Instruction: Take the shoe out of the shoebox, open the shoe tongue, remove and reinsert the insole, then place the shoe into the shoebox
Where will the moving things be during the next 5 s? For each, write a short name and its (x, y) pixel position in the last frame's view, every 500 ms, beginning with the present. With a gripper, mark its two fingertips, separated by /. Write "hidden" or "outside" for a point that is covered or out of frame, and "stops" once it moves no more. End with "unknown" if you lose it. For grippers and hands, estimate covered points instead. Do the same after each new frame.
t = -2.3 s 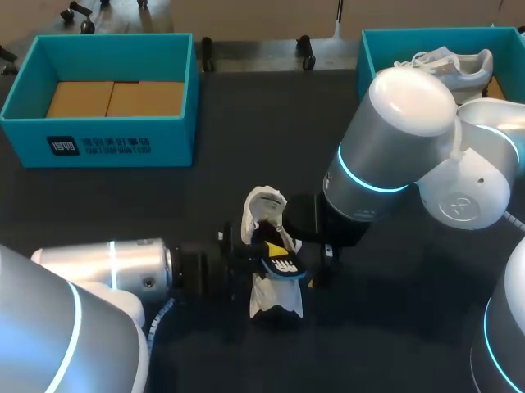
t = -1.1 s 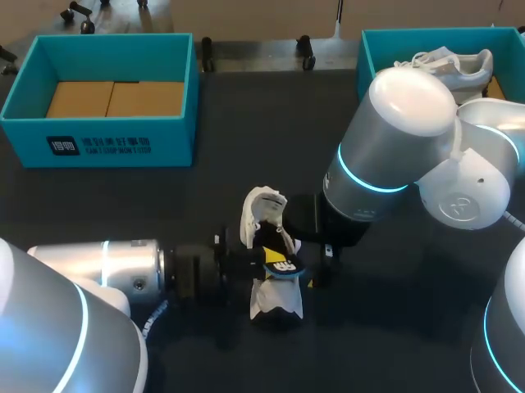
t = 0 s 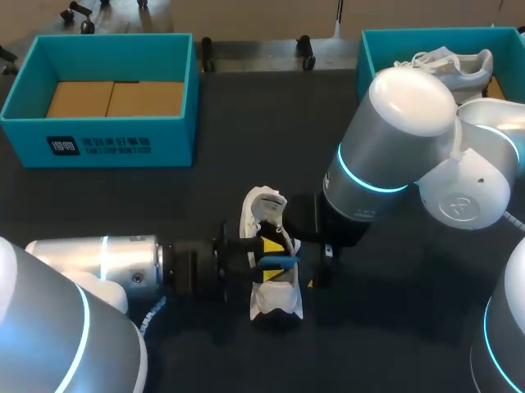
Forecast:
robot's left gripper: (283, 250)/(283, 267) (280, 262)/(280, 266) (278, 257)/(277, 259) (283, 251)/(282, 264) (282, 258)/(280, 271) (278, 263)/(277, 265) (282, 259)/(281, 266) (284, 259)/(281, 275) (283, 263)/(282, 266) (284, 255)/(283, 263) (288, 256)/(286, 272)

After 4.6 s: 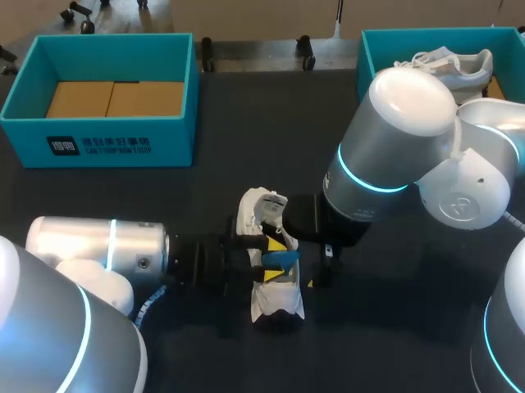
robot's left gripper: (285, 252)/(283, 267) (288, 260)/(286, 269) (284, 260)/(283, 263) (283, 250)/(279, 273) (274, 241)/(267, 271) (268, 242)/(258, 270) (244, 243)/(231, 263) (231, 234)/(213, 251) (211, 226)/(194, 236) (195, 213)/(194, 214) (212, 225)/(211, 225)
robot's right gripper: (314, 285)/(313, 243) (314, 285)/(313, 243) (314, 285)/(313, 243) (314, 285)/(313, 243) (314, 285)/(313, 243) (314, 285)/(312, 243) (343, 273)/(339, 232) (376, 263)/(368, 223) (377, 264)/(369, 223) (377, 264)/(369, 223) (397, 255)/(387, 215)

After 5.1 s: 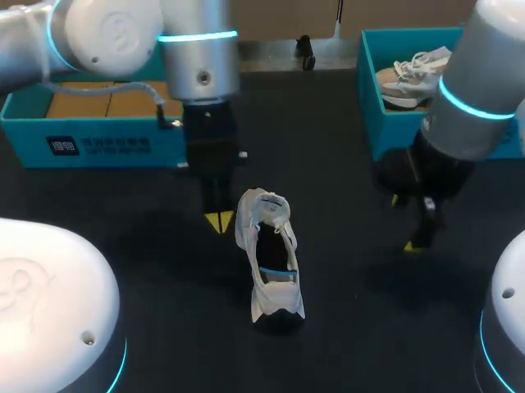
black and blue insole: (272, 248) (272, 248) (272, 248) (272, 248) (272, 248) (272, 248) (272, 253) (272, 253) (272, 254) (272, 258) (272, 260)
robot's left gripper: (219, 229)/(218, 229) (229, 230)/(227, 230) (239, 239)/(238, 239) (250, 250)/(249, 250) (269, 269)/(268, 269) (273, 276)/(272, 276) (274, 280)/(273, 280) (275, 270)/(274, 271) (274, 276)/(274, 277) (275, 284)/(274, 284) (273, 283)/(272, 283)
robot's right gripper: (408, 250)/(397, 210) (429, 247)/(419, 207) stops

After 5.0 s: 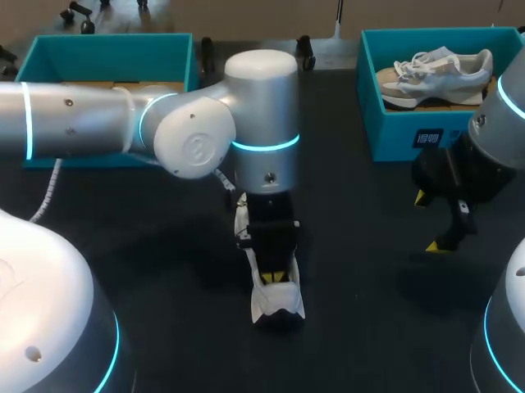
robot's left gripper: (273, 283)/(272, 283) (270, 269)/(269, 270) (269, 270)/(269, 270) (269, 270)/(269, 270) (275, 271)/(274, 271) (278, 282)/(277, 282) (272, 290)/(271, 290) (277, 286)/(276, 286) (278, 293)/(277, 293) (279, 291)/(278, 291) (277, 284)/(276, 284)

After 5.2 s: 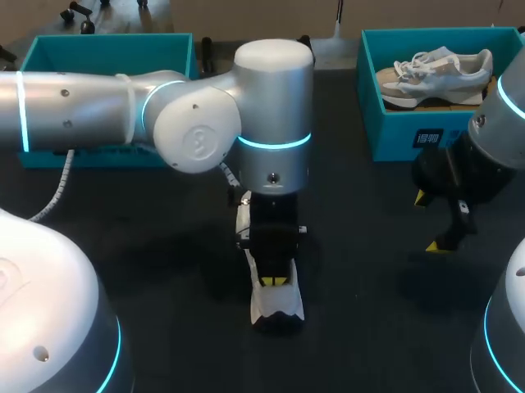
robot's left gripper: (275, 287)/(274, 287) (275, 300)/(274, 300) (273, 289)/(272, 289) (273, 279)/(272, 279) (267, 294)/(266, 294) (273, 285)/(272, 285) (277, 284)/(276, 284) (280, 286)/(280, 286) (280, 282)/(279, 282) (277, 271)/(276, 271) (276, 286)/(275, 286)

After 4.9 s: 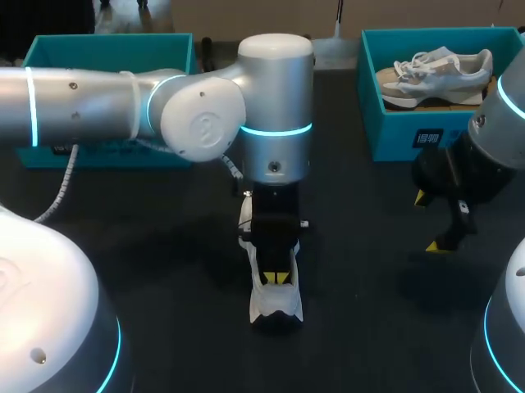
white sneaker: (272, 263) (273, 266) (275, 267) (274, 270) (274, 273) stops
black and blue insole: (273, 264) hidden hidden hidden hidden hidden hidden hidden hidden (272, 276) (272, 276)
robot's left gripper: (277, 284)/(276, 284) (272, 295)/(271, 295) (269, 300)/(268, 300) (265, 289)/(264, 289) (259, 301)/(258, 301) (270, 302)/(270, 302) (267, 317)/(266, 317) (267, 316)/(266, 316) (264, 302)/(263, 302) (270, 288)/(270, 288) (269, 278)/(269, 278)

